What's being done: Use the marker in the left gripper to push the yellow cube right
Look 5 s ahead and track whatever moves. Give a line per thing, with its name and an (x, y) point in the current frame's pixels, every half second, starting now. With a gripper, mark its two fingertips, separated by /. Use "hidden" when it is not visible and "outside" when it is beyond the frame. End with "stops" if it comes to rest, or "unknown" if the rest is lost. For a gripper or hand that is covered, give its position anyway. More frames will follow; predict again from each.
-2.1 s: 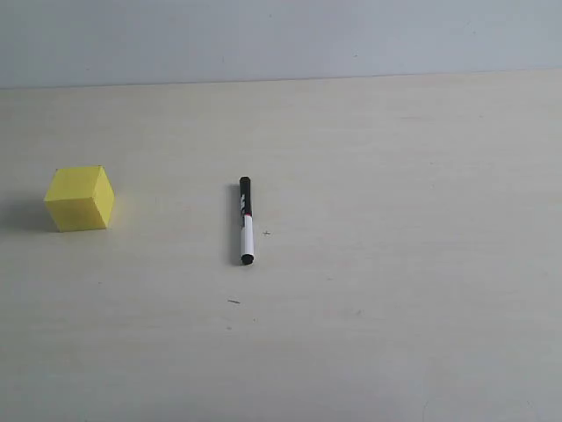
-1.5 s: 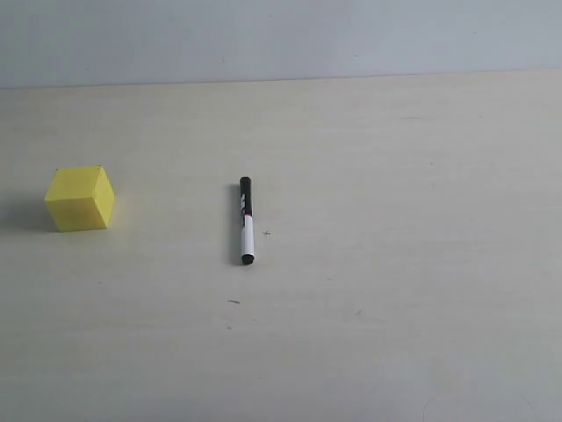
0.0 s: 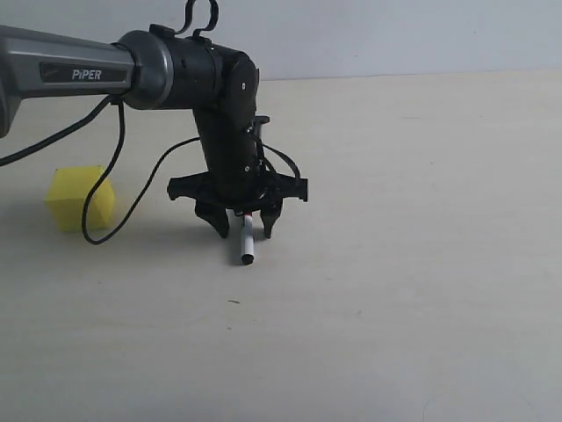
black and white marker: (247, 221) (215, 176) (175, 108) hidden hidden hidden (7, 200) (20, 203) (45, 208) (71, 202) (98, 188)
yellow cube: (80, 198) (80, 198) (80, 198) (80, 198) (80, 198) (80, 198) (80, 198) (94, 196) (121, 194) (150, 190) (179, 187)
robot's left gripper: (226, 236)/(271, 237) (236, 225)/(251, 227) (28, 66)/(49, 71) outside outside outside outside outside outside (51, 199)/(51, 212) (80, 185)/(79, 198)

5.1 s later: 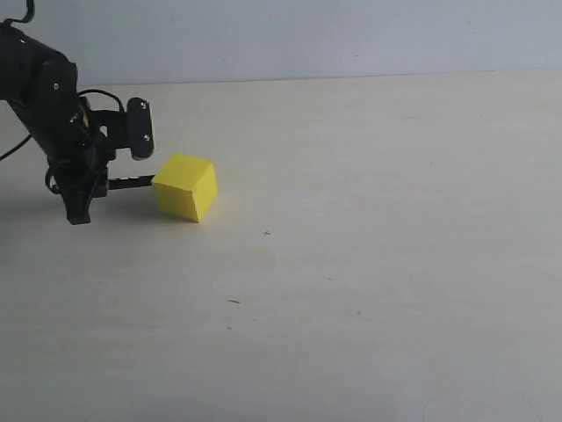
black and white marker: (104, 186) (85, 196) (125, 195) (164, 194) (159, 198) (167, 206) (117, 196) (100, 197) (94, 200) (124, 199) (222, 198)
yellow cube: (185, 186) (199, 188) (223, 191) (246, 193) (257, 194) (266, 196) (266, 196) (266, 196) (266, 196) (275, 196) (313, 195)
robot's left gripper: (100, 182)/(99, 196) (76, 193)/(75, 207) (105, 195)/(103, 209) (153, 191)/(153, 206) (139, 194)/(139, 208) (157, 204)/(157, 218) (109, 195)/(110, 209) (73, 199)/(74, 212) (81, 200)/(83, 214) (105, 198)/(105, 212) (194, 194)/(192, 208)

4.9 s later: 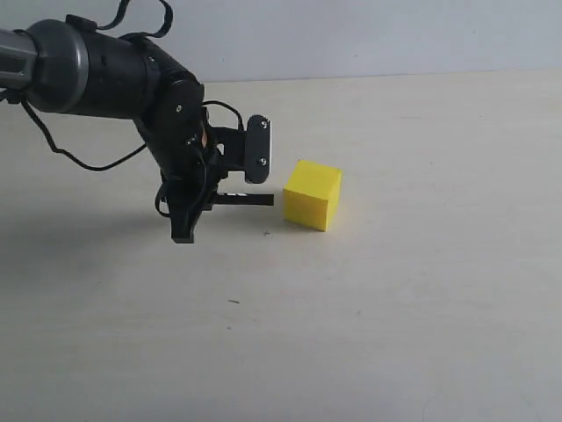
black and white marker: (219, 199) (233, 197) (251, 200) (272, 206) (246, 200) (261, 197) (288, 195) (285, 177) (251, 153) (268, 196) (272, 220)
yellow cube: (312, 195) (317, 195) (334, 195) (360, 196) (365, 196) (378, 196) (393, 196) (403, 196) stops
robot's left gripper: (207, 195)/(205, 210) (182, 187)/(181, 201) (233, 208)/(231, 223) (266, 201)/(265, 216) (215, 200)/(216, 214) (306, 197)/(306, 212) (307, 191)/(309, 206) (311, 179)/(314, 194) (222, 160)/(238, 166) (271, 199)/(288, 197) (269, 231)/(286, 230)

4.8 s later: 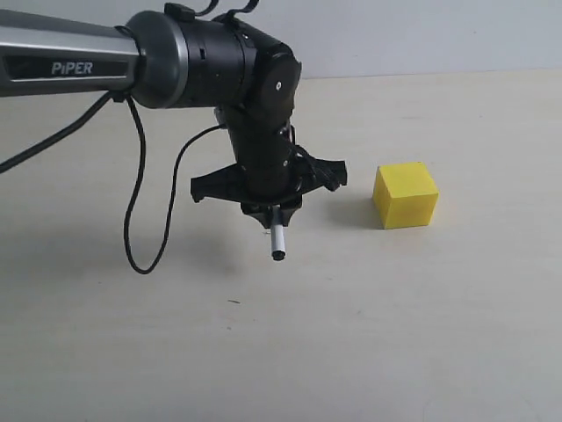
black and white marker: (275, 215) (267, 227) stops
robot's left gripper: (270, 223)/(287, 221) (264, 237)/(280, 236) (259, 237)/(275, 236) (257, 242)/(274, 241) (243, 242)/(285, 240) (244, 186)/(281, 188) (286, 112)/(287, 112) (233, 64)/(234, 64) (48, 55)/(49, 55) outside outside

